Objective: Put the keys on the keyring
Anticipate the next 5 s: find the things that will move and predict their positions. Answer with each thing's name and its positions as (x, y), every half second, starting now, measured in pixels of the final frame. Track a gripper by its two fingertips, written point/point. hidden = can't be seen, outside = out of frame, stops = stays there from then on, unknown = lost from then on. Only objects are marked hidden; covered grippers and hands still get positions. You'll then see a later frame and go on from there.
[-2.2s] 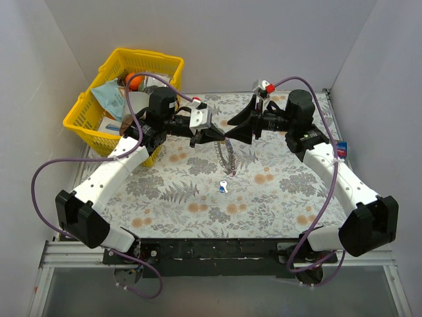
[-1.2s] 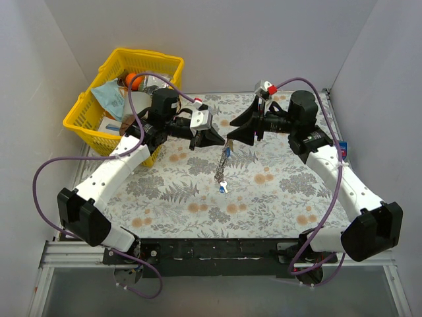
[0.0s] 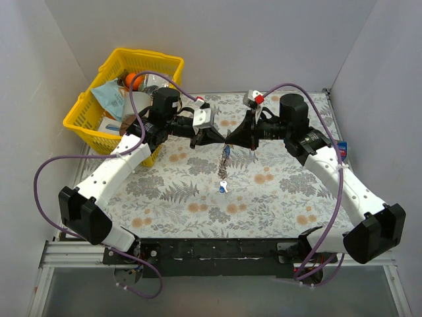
large metal keyring with small rings: (224, 157) (225, 153) (225, 149) (225, 149) (226, 149) (229, 147) (227, 145) (227, 146) (231, 143) (224, 144) (214, 152)
robot's left gripper: (225, 140)/(225, 141) (223, 124)/(224, 134) (216, 122)/(216, 133) (218, 124)/(216, 135) (223, 123)/(222, 131) (228, 126)/(227, 130) (230, 128)/(230, 129) (231, 128)/(231, 129) (231, 127)/(231, 129) (226, 128)/(226, 129) (213, 138)/(213, 139)
robot's right gripper: (225, 140)/(225, 140) (224, 138)/(224, 138) (227, 127)/(227, 127) (229, 126)/(229, 126) (229, 127)/(229, 127) (229, 127)/(229, 127) (229, 128)/(229, 128) (230, 130)/(230, 127) (234, 136)/(238, 114) (238, 138)/(244, 121) (238, 155)/(245, 142)

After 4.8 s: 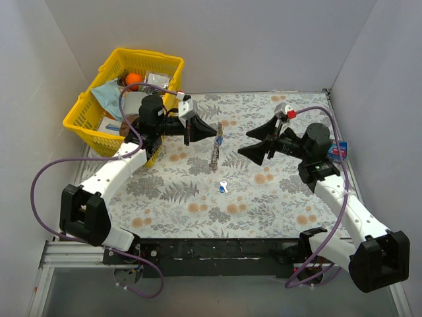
large metal keyring with small rings: (216, 147) (209, 160) (206, 164) (206, 167) (206, 167) (205, 167) (204, 167) stops
key with blue tag: (224, 187) (224, 187) (224, 187) (224, 187) (223, 187) (222, 187) (222, 187) (220, 177) (220, 160) (222, 152) (239, 142)
robot's left gripper: (217, 132)/(217, 134) (208, 148)/(208, 149) (204, 153)/(204, 154) (203, 153)/(204, 154) (204, 154)/(204, 155) (204, 154)/(204, 155) (203, 155)/(204, 156) stops
robot's right gripper: (238, 149)/(246, 134) (235, 161)/(245, 153) (225, 169)/(239, 168) (225, 184)/(235, 183) (222, 184)/(231, 183) (224, 183)/(226, 183) (225, 182)/(225, 182) (222, 174)/(222, 174) (221, 160)/(221, 160) (227, 148)/(227, 148) (240, 139)/(240, 139)

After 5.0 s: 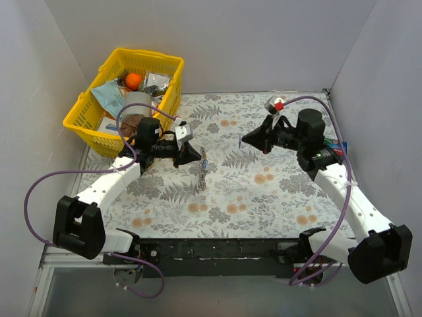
key with blue tag: (241, 141) (239, 141) (224, 150) (211, 161) (207, 162) stops
robot's right gripper: (242, 138)/(242, 138) (241, 137)/(241, 137) (224, 146)/(224, 146) (213, 156)/(213, 156) (208, 160)/(208, 160) (207, 159)/(207, 159) (207, 161)/(207, 161) (206, 157)/(206, 157) (206, 158)/(206, 158) (207, 160)/(207, 160) (208, 163)/(209, 160)

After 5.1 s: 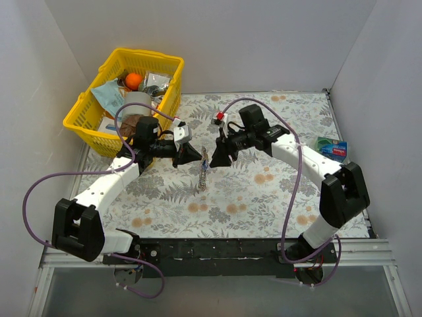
large metal keyring with small rings: (204, 169) (204, 169) (208, 166) (209, 166) (210, 166) (210, 163) (210, 167) (214, 172) (217, 178) (221, 184) (220, 185)
key with blue tag: (206, 164) (206, 164) (210, 160) (212, 160) (214, 159) (213, 159) (214, 161) (217, 167) (222, 179) (227, 194) (226, 192)
robot's left gripper: (202, 157)/(202, 158) (202, 157)/(203, 158) (207, 153)/(207, 154) (210, 150)/(210, 151) (211, 150)/(211, 151) (210, 150)/(210, 151) (210, 145)/(210, 152) (209, 143)/(209, 155) (215, 154)/(215, 167) (222, 167)/(221, 178) (228, 177)/(227, 183)
robot's right gripper: (209, 166)/(211, 158) (211, 160)/(215, 142) (211, 160)/(214, 144) (212, 155)/(213, 145) (212, 151)/(213, 148) (211, 149)/(211, 149) (212, 150)/(212, 150) (216, 156)/(216, 156) (224, 174)/(224, 174) (233, 187)/(233, 187) (231, 186)/(231, 186)

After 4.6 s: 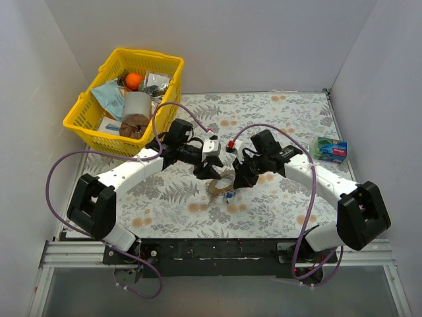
robot's left gripper: (223, 167)/(222, 178) (229, 178)/(227, 183) (231, 181)/(230, 186) (231, 183)/(231, 184) (231, 181)/(230, 186) (233, 180)/(231, 187) (228, 174)/(227, 186) (227, 171)/(226, 180) (227, 175)/(226, 182) (228, 176)/(228, 181) (229, 180)/(229, 182)

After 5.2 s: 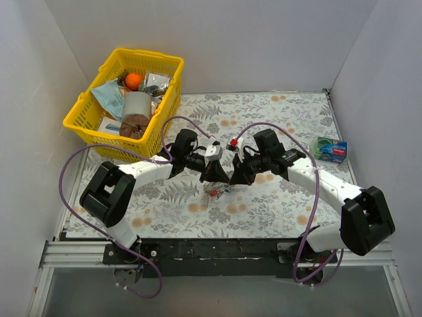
large metal keyring with small rings: (218, 186) (220, 186) (226, 187) (229, 185) (226, 180) (224, 180) (227, 178) (226, 179) stops
key with blue tag: (226, 190) (227, 188) (228, 184) (228, 180) (228, 176) (228, 174) (230, 174) (229, 173) (229, 173) (230, 175) (231, 178)
robot's left gripper: (229, 181)/(229, 182) (231, 177)/(230, 178) (227, 172)/(227, 173) (225, 171)/(225, 171) (228, 165)/(228, 166) (228, 163)/(228, 164) (229, 163)/(229, 163) (229, 162)/(229, 163) (229, 163)/(229, 163) (229, 165)/(229, 166) (228, 169)/(227, 173)
robot's right gripper: (229, 182)/(229, 182) (226, 178)/(231, 165) (228, 173)/(237, 157) (231, 168)/(239, 152) (231, 169)/(234, 160) (231, 170)/(233, 162) (230, 169)/(232, 161) (230, 165)/(230, 164) (229, 165)/(229, 165) (230, 166)/(230, 166) (230, 171)/(230, 171)

